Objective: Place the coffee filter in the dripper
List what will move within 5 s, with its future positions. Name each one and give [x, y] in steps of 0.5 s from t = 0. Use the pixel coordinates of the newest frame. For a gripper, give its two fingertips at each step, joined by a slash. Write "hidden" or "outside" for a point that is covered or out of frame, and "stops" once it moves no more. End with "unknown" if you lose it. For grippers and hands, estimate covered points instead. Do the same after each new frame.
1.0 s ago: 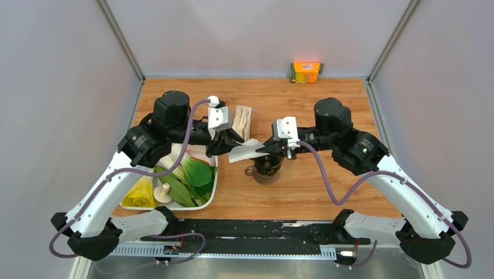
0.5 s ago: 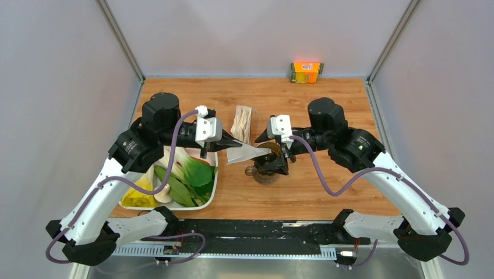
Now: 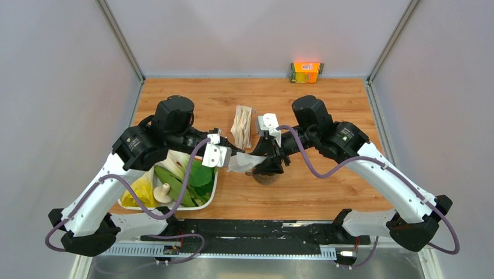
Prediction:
white paper coffee filter: [245, 162] [248, 160] [246, 163] [245, 159] [250, 149] [250, 144] [254, 135] [263, 144] [267, 151] stops
robot's left gripper: [245, 153]/[245, 153] [245, 149]/[245, 149] [245, 152]/[245, 152] [249, 142]/[248, 147] [240, 124]/[242, 136] [248, 138]/[248, 141] [252, 129]/[252, 129] [261, 143]/[261, 143] [256, 138]/[264, 145] [252, 143]/[253, 144] [258, 150]/[258, 150]
robot's right gripper: [254, 171]/[251, 157] [255, 177]/[250, 154] [254, 174]/[250, 159] [253, 171]/[251, 163] [257, 164]/[255, 156] [254, 157]/[254, 146] [285, 137]/[297, 115] [291, 135]/[305, 117] [290, 135]/[299, 122] [278, 147]/[280, 141] [275, 155]/[277, 150]

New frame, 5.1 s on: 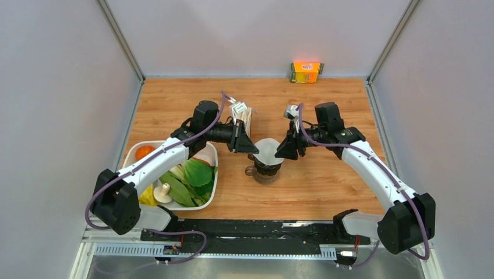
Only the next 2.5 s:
robot's left gripper: [258, 151]/[259, 151] [258, 159]/[259, 159] [257, 156]/[260, 159] [255, 143]/[260, 152] [205, 111]/[217, 119] [176, 151]/[191, 155]
robot's right gripper: [275, 155]/[277, 150] [275, 156]/[276, 152] [273, 160]/[275, 152] [272, 154]/[275, 136] [297, 122]/[313, 107] [311, 141]/[330, 133]

